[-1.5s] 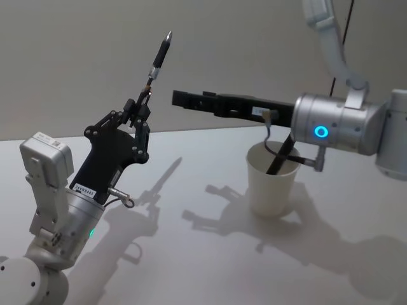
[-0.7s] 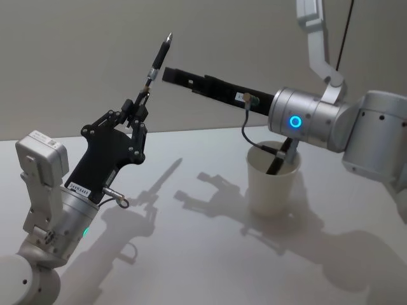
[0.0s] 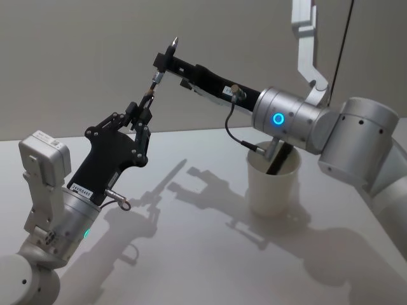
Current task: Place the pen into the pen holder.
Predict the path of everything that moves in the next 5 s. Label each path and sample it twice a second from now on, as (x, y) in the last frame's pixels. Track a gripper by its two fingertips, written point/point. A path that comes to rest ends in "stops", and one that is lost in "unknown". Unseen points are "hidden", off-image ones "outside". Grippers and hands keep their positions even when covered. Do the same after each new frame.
black ballpoint pen: (154, 84) (153, 85) (151, 86) (151, 87) (151, 87) (150, 86) (150, 86) (151, 86) (157, 81) (188, 55) (222, 46)
robot's left gripper: (138, 107)/(147, 111) (137, 109)/(146, 113) (135, 109)/(144, 113) (134, 110)/(143, 114) (134, 110)/(143, 114) (134, 110)/(143, 114) (134, 110)/(143, 114) (130, 106)/(148, 114) (121, 102)/(159, 119) (117, 101)/(161, 121) (117, 101)/(161, 121)
robot's right gripper: (158, 58)/(184, 76) (146, 59)/(173, 75) (137, 63)/(165, 77) (133, 65)/(163, 78) (138, 68)/(156, 76) (146, 71)/(151, 73) (146, 71)/(151, 73) (147, 72)/(151, 74) (148, 67)/(153, 69) (177, 33)/(182, 34) (216, 30)/(222, 30)

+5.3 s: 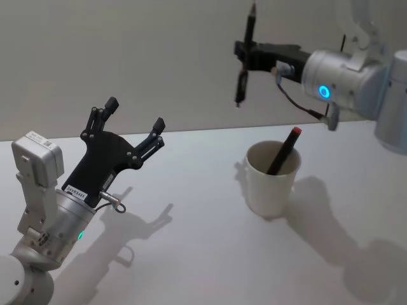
black ballpoint pen: (246, 55) (281, 88) (314, 125) (321, 121) (319, 106) (291, 114) (272, 115) (256, 159) stops
white paper cup: (272, 179) (272, 179) (272, 179) (272, 179) (272, 179) (272, 179) (272, 179) (271, 179) (263, 177) stops
robot's right gripper: (240, 45)/(246, 44) (272, 78)/(279, 75) (304, 117)/(311, 114) (311, 114)/(318, 110) (307, 96)/(315, 92) (281, 107)/(288, 103) (264, 106)/(271, 103) (249, 113)/(261, 107) (235, 120)/(266, 104) (229, 120)/(271, 97) (237, 76)/(285, 51)

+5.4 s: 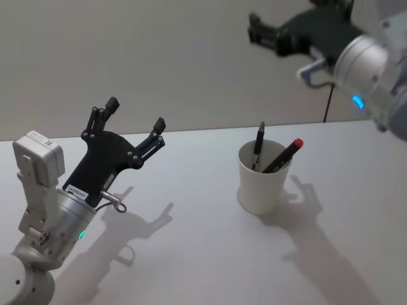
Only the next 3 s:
robot's left gripper: (118, 101)/(162, 121) (142, 102)/(184, 122) (164, 106)/(205, 126) (169, 107)/(210, 128) stops
robot's right gripper: (254, 17)/outside (261, 11)/outside (269, 44)/(321, 23) (281, 76)/(329, 59) (297, 110)/(342, 95) (312, 138)/(355, 124) (313, 141)/(356, 128)

